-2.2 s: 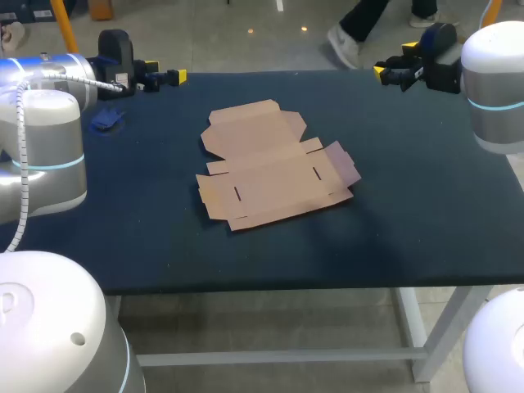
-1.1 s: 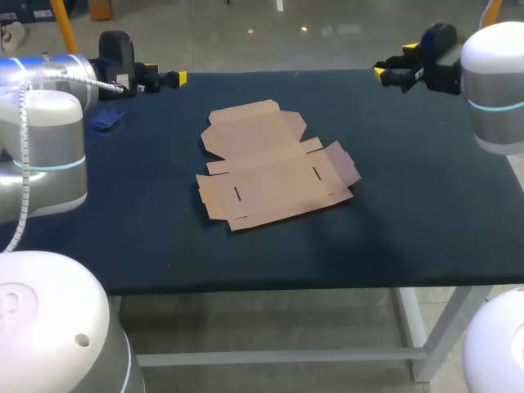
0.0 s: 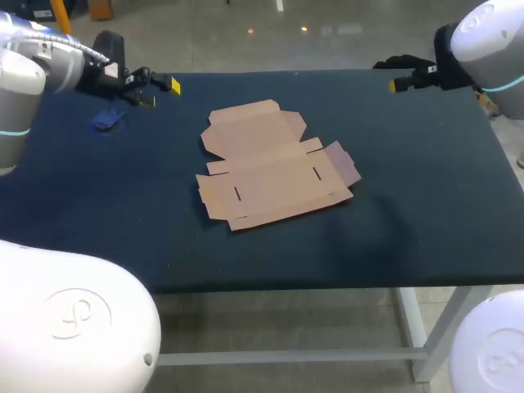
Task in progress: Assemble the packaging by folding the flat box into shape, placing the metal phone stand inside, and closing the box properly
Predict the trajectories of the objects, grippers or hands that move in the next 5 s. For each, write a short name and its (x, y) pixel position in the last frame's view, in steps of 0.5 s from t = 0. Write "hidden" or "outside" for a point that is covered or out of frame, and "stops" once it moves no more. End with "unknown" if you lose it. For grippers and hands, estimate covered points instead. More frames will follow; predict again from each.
robot's left gripper: (160, 93) (162, 99) (166, 102) (173, 119) (173, 132) (172, 138) stops
robot's right gripper: (412, 84) (419, 88) (418, 87) (408, 103) (396, 121) (375, 140) (362, 152) (350, 158) (343, 161) (343, 159) (341, 165)

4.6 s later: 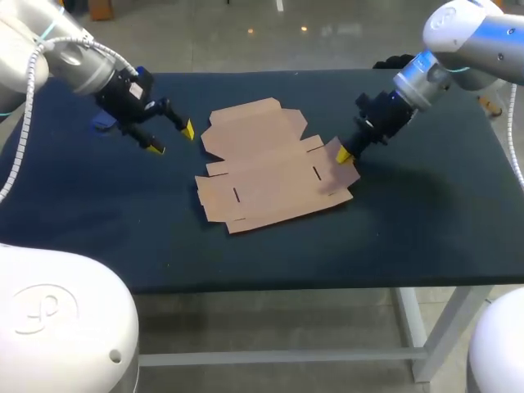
flat brown cardboard box: (271, 170) (267, 171) (264, 173) (264, 173) (263, 173) (261, 176) (257, 177) (256, 182) (256, 187) stops
robot's right gripper: (344, 160) (341, 167) (340, 177) (346, 170) (340, 173) (339, 173) (333, 180) (334, 187) (334, 192) (333, 195) (337, 188)

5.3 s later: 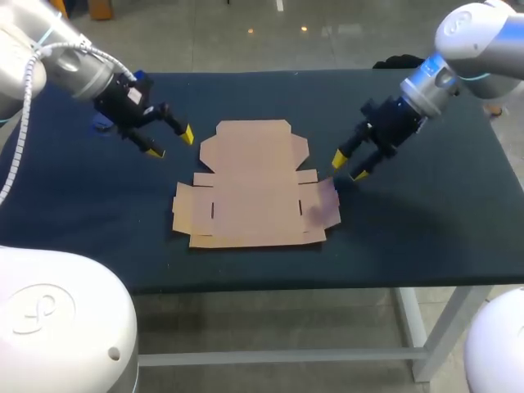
robot's left gripper: (172, 144) (169, 145) (164, 153) (162, 154) (173, 165) (179, 170) (181, 175) (181, 177) (181, 178) (182, 180) (185, 181)
robot's right gripper: (348, 171) (363, 144) (357, 144) (357, 146) (348, 161) (343, 169) (337, 171) (330, 176) (323, 178) stops

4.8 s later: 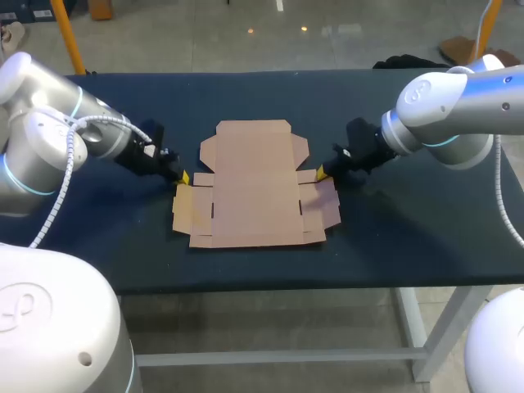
robot's left gripper: (182, 180) (188, 180) (191, 179) (193, 177) (195, 176) (204, 174) (210, 174) (214, 175) (220, 176) (223, 179) (224, 180)
robot's right gripper: (323, 177) (322, 176) (321, 173) (318, 172) (314, 171) (311, 170) (308, 170) (305, 171) (303, 172) (298, 175) (296, 179)

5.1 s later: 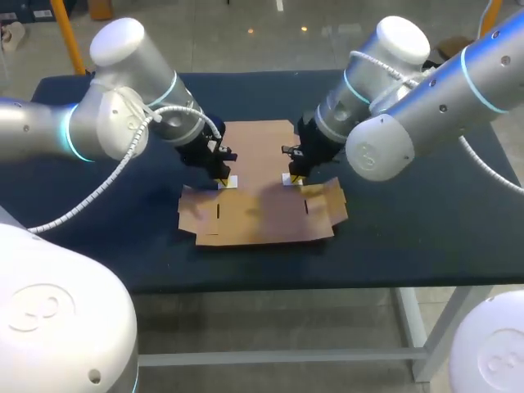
robot's left gripper: (224, 179) (217, 169) (202, 168) (194, 178) (191, 208) (194, 230) (179, 241) (180, 239) (182, 240) (180, 244) (181, 247)
robot's right gripper: (297, 177) (312, 168) (326, 163) (345, 170) (361, 191) (377, 218) (380, 226) (377, 229) (361, 237) (349, 243) (342, 242)

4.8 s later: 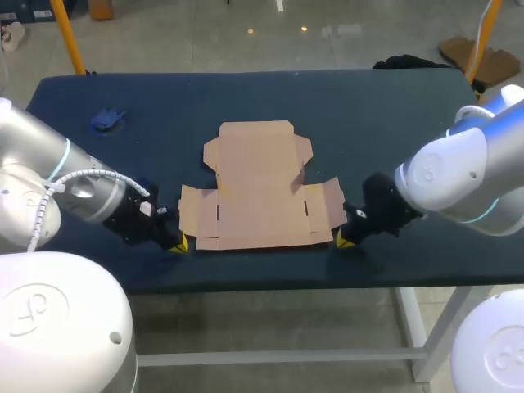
robot's left gripper: (181, 246) (182, 248) (182, 248) (186, 248) (193, 246) (196, 245) (202, 244) (206, 242) (211, 240) (214, 239) (216, 239)
robot's right gripper: (344, 243) (340, 241) (340, 240) (339, 239) (337, 238) (335, 236) (332, 236) (329, 232) (325, 229) (320, 231) (317, 233)

